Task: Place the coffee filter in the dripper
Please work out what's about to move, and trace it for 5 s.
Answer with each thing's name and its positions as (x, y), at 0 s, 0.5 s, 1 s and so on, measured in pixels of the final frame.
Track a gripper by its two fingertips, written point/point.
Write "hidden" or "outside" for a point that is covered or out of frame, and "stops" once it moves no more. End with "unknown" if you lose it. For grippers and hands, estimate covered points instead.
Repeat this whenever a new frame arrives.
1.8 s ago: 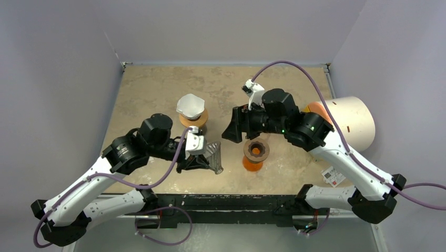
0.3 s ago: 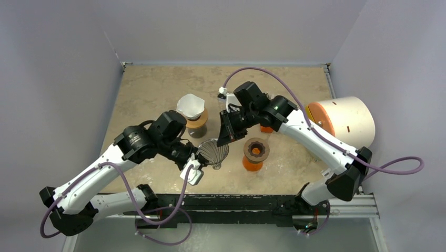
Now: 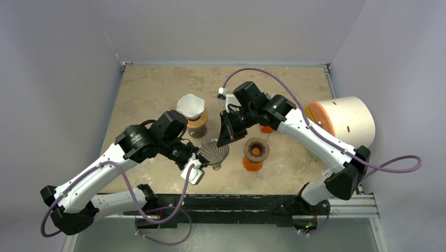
ribbed glass dripper: (213, 152) (217, 153) (232, 148) (251, 142) (254, 140) (255, 139) (256, 141) (256, 142) (256, 143) (256, 144) (253, 144)
robot's left gripper: (209, 164)/(208, 165) (217, 149)/(205, 172) (224, 143)/(215, 170) (227, 128)/(232, 152) (230, 130)/(242, 136) (237, 132)/(244, 132) (246, 134)/(248, 134) (246, 138)/(247, 138) stops
robot's right gripper: (218, 146)/(218, 146) (222, 144)/(222, 144) (242, 138)/(242, 138) (263, 133)/(263, 133) (266, 132)/(266, 132) (267, 133)/(267, 133) (268, 133)/(268, 133) (268, 137)/(268, 137) (269, 138)/(269, 138) (268, 141)/(268, 141) (266, 142)/(266, 142)

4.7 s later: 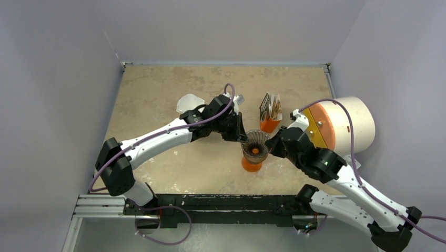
ribbed glass dripper: (256, 145) (250, 143) (245, 141) (236, 139) (226, 139) (223, 142) (224, 144) stops
orange carafe with wooden collar: (254, 155) (248, 153) (243, 152) (235, 150) (226, 150) (223, 152) (224, 155) stops
robot's left gripper: (247, 140)/(248, 140) (245, 139)/(246, 139) (240, 138)/(241, 138) (228, 137)/(229, 137) (215, 139)/(216, 139) (213, 143)/(216, 143) (213, 149)/(219, 150) (209, 146)/(220, 147) (198, 136)/(211, 140) (178, 130)/(198, 135) (172, 132)/(191, 138)
robot's right gripper: (267, 142)/(267, 142) (264, 142)/(264, 142) (258, 140)/(258, 140) (246, 136)/(246, 136) (233, 136)/(233, 136) (231, 137)/(232, 137) (230, 143)/(234, 143) (230, 139)/(238, 139) (244, 120)/(256, 120) (263, 107)/(276, 106) (270, 103)/(280, 103)

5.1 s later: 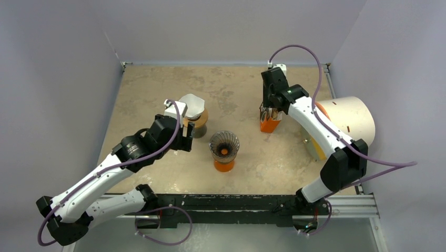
white paper coffee filter: (272, 109) (272, 103) (271, 97) (270, 91) (247, 89) (221, 109) (214, 118) (213, 121) (214, 126) (215, 129) (207, 133)
robot's left gripper: (171, 132)/(191, 138) (171, 133)/(191, 139) (171, 133)/(191, 139) (172, 133)/(192, 138) (185, 134)/(202, 139) (206, 134)/(215, 142) (217, 134)/(220, 143) (219, 133)/(219, 138) (223, 133)/(223, 136) (223, 136)/(223, 136) (213, 139)/(213, 140)
robot's right gripper: (269, 102)/(278, 102) (273, 101)/(274, 101) (272, 97)/(272, 97) (272, 85)/(272, 85) (258, 85)/(258, 85) (232, 106)/(232, 106) (226, 115)/(226, 115) (231, 119)/(231, 119) (233, 124)/(233, 124) (234, 127)/(233, 123) (236, 129)/(238, 119)

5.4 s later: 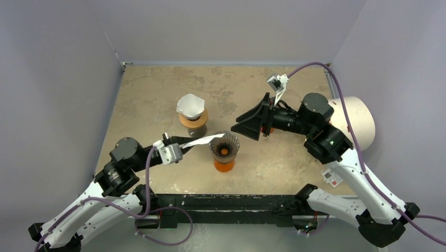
white paper coffee filter: (202, 141) (198, 132) (193, 124) stops
robot's left gripper: (204, 137)/(204, 138) (198, 122)/(198, 123) (188, 116)/(188, 117) stops
robot's right gripper: (232, 126)/(236, 119) (219, 131)/(224, 129) (209, 128)/(213, 130) (200, 129)/(204, 131) (200, 127)/(202, 128) (200, 127)/(202, 128) (199, 127)/(202, 128) (196, 127)/(199, 129) (200, 125)/(203, 126) (196, 125)/(199, 126) (193, 124)/(194, 125)

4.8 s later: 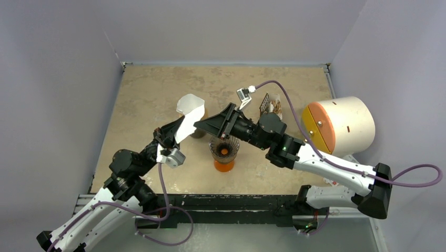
white paper coffee filter: (190, 124) (189, 125) (189, 128) (189, 133) (187, 141) (189, 141) (191, 142) (193, 150) stops
robot's left gripper: (186, 116)/(187, 117) (190, 121)/(190, 122) (197, 131)/(198, 132) (198, 135)/(198, 136) (193, 137)/(194, 138) (192, 135)/(192, 136) (191, 136)/(192, 137) (195, 147)/(195, 148) (199, 150)/(199, 151) stops
robot's right gripper: (194, 124)/(197, 125) (191, 124)/(191, 124) (188, 128)/(188, 128) (186, 132)/(186, 132) (197, 140)/(197, 136) (204, 143)/(205, 137) (207, 145)/(208, 137) (215, 148)/(216, 135) (210, 158)/(209, 144) (202, 163)/(201, 152) (203, 158)/(202, 149)

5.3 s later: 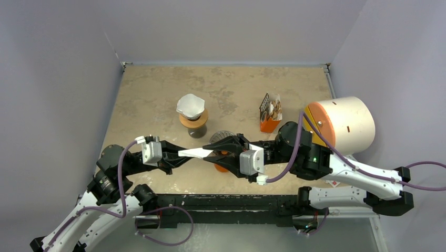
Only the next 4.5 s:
robot's right gripper: (203, 158)/(202, 149) (203, 158)/(202, 148) (201, 158)/(200, 149) (200, 159)/(200, 150) (200, 160)/(199, 151) (198, 163)/(197, 154) (196, 164)/(195, 155) (194, 166)/(193, 157) (195, 166)/(194, 157) (199, 164)/(198, 155)

